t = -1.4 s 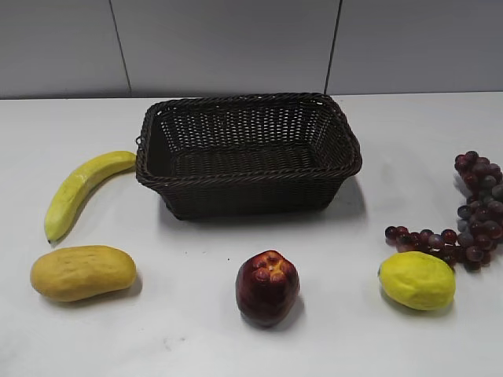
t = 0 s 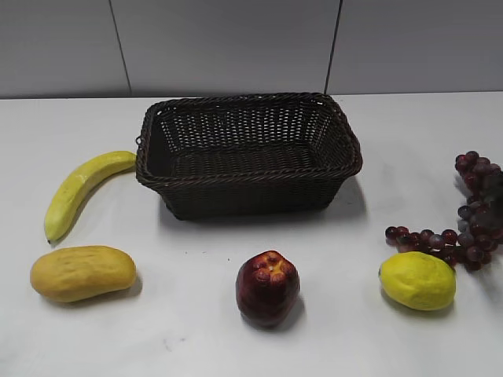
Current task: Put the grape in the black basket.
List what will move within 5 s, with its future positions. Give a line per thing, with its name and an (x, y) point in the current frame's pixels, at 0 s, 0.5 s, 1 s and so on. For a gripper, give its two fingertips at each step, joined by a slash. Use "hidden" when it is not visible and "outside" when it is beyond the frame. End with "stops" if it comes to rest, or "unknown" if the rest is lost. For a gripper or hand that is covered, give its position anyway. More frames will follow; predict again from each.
bunch of purple grapes: (467, 218) (467, 218) (468, 218) (461, 211) (486, 94) (393, 31) (311, 62) (254, 117) (255, 135) (261, 137) (263, 137)
black wicker basket: (248, 156) (248, 156) (248, 156) (248, 156) (248, 156) (248, 156) (248, 156) (245, 151) (241, 147) stops
robot's right gripper: (495, 220)/outside (455, 218)/(501, 240) (469, 216)/outside (481, 206)/(499, 213) outside outside outside (245, 95)/(251, 90) (243, 119)/(258, 104) (316, 33)/(358, 16) (428, 49)/(475, 51)

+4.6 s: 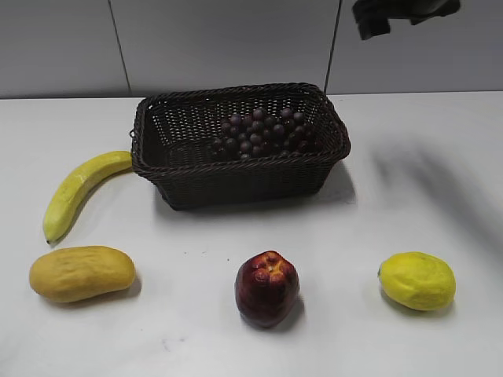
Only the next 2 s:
robot's right gripper: (350, 28)/(394, 17) (443, 63)/(490, 64) (476, 108)/outside outside outside

